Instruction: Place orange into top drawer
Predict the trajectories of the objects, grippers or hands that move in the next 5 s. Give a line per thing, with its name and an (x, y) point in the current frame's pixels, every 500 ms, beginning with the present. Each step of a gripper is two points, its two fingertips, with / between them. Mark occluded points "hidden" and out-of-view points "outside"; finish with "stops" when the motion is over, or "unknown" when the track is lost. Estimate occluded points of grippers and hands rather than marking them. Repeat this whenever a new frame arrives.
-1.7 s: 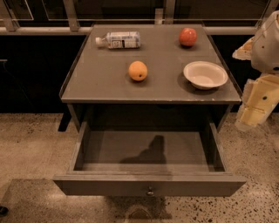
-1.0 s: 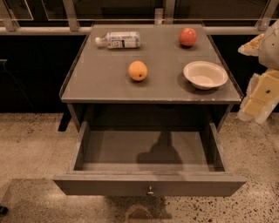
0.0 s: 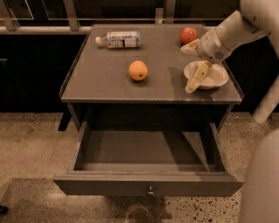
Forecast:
orange: (138, 71) (138, 71) (138, 71) (138, 71) (138, 71) (138, 71) (138, 71) (138, 71) (138, 71) (134, 69) (131, 67)
robot gripper: (188, 90)/(182, 49) (173, 91)/(162, 56) (168, 91)/(159, 58) (166, 91)/(160, 57) (157, 89)/(150, 54) (150, 88)/(144, 56) (147, 88)/(140, 57) (146, 88)/(138, 58) (144, 88)/(137, 58) (140, 84)/(135, 59) (136, 80)/(133, 59)

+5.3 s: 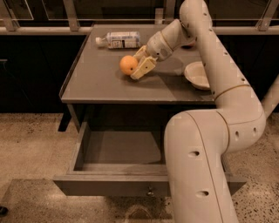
orange: (129, 65) (129, 64) (130, 62) (150, 49) (169, 35) (173, 37) (171, 57) (172, 77) (184, 112) (194, 130) (197, 138)
robot gripper: (133, 77)/(131, 60) (133, 77)/(131, 59) (135, 75)/(133, 57) (153, 63)/(153, 43) (172, 52)/(174, 30) (173, 57)/(178, 30) (170, 76)/(177, 47) (169, 96)/(179, 68) (177, 128)/(189, 105) (188, 146)/(200, 125) (191, 153)/(202, 133)

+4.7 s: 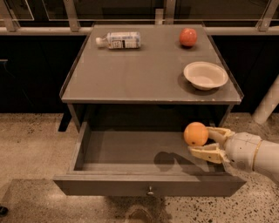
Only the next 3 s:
orange: (196, 135) (197, 140) (194, 144) (191, 147) (191, 147) (187, 145) (174, 140)
robot gripper: (190, 150)/(202, 129) (192, 155)/(203, 136) (190, 158)/(200, 140) (187, 159)/(197, 143) (187, 159)/(197, 143) (186, 161)/(199, 142) (185, 165)/(204, 136)

